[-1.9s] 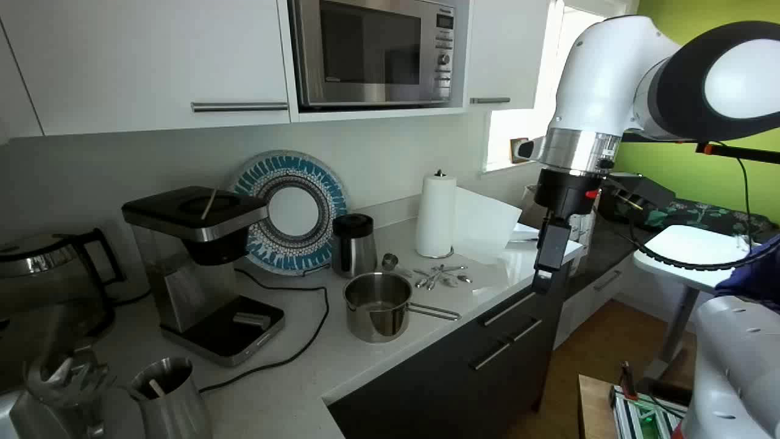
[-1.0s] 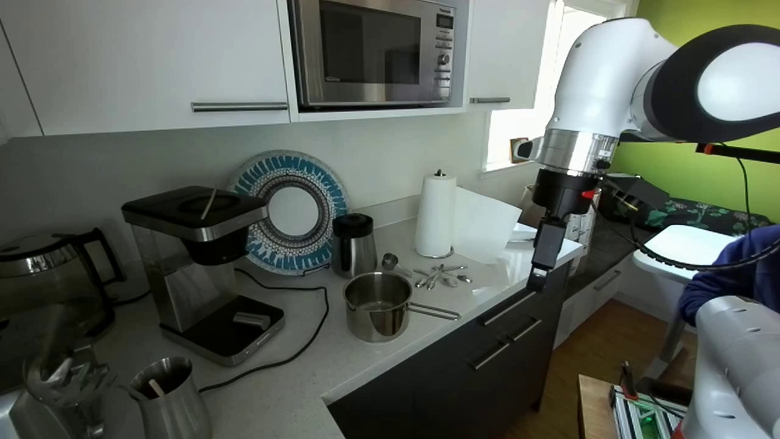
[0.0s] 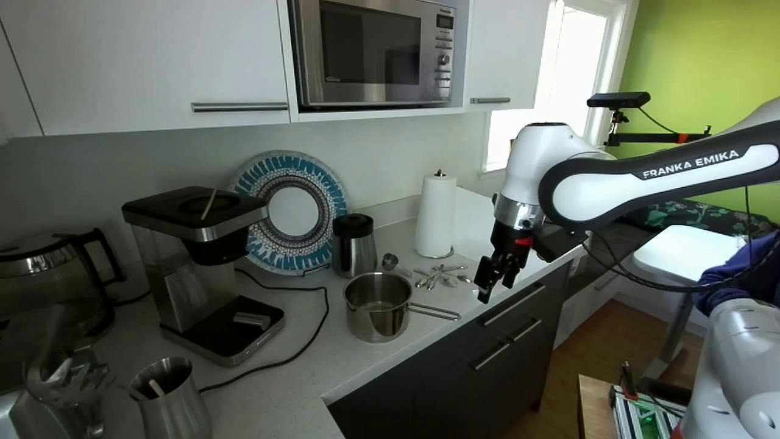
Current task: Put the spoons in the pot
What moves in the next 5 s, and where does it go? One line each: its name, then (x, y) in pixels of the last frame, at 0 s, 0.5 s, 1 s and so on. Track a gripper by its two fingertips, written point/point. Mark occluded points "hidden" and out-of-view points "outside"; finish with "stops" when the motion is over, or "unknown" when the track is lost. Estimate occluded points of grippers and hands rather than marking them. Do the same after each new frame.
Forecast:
gripper: (505, 286)/(483, 301) (508, 269)/(483, 281) (511, 283)/(485, 292) (505, 280)/(484, 290) (508, 271)/(489, 283) (489, 266)/(475, 276) (479, 261)/(469, 265) (478, 263)/(467, 266) (462, 254)/(450, 257) (450, 263)/(441, 265) (446, 268)/(441, 268)

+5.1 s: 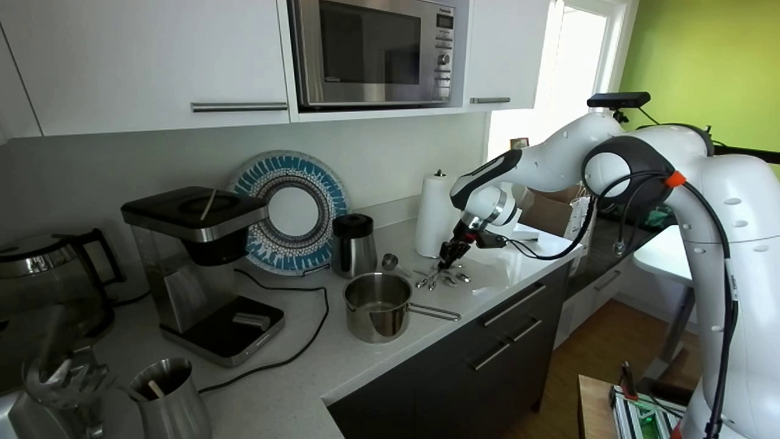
metal measuring spoon set: (438, 277) (438, 277) (438, 277) (437, 277) (437, 277) (436, 274) (427, 253) (427, 236) (420, 231) (389, 220) (377, 221)
gripper: (446, 267)/(441, 268) (444, 264)/(437, 265) (438, 264)/(434, 264) (438, 266)/(433, 266) (438, 266)/(438, 266) (437, 265)/(437, 265) (433, 232)/(432, 232) (424, 209)/(424, 209) (418, 206)/(418, 206) (389, 184)/(389, 184) (369, 181)/(368, 181)

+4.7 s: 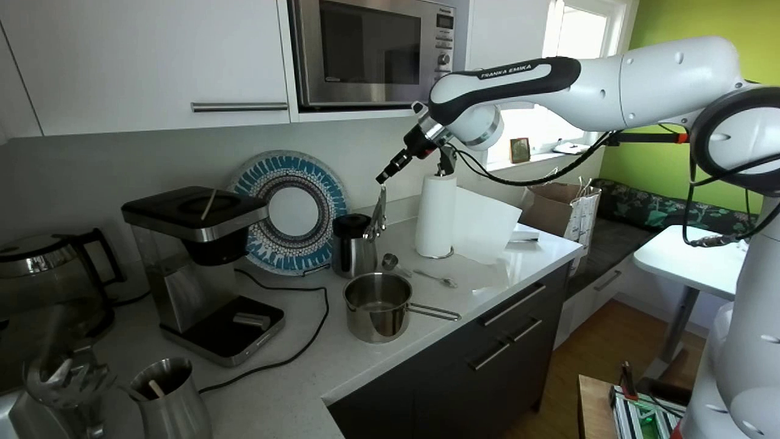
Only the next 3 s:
metal measuring spoon set: (377, 216) (377, 224) (378, 232) (391, 243) (385, 266) (386, 281) hidden
gripper: (379, 182)/(379, 182) (369, 182)/(369, 182) (374, 193)/(374, 193) (378, 207)/(378, 207) (372, 232)/(372, 233) (374, 252)/(374, 253) (374, 258)/(372, 263)

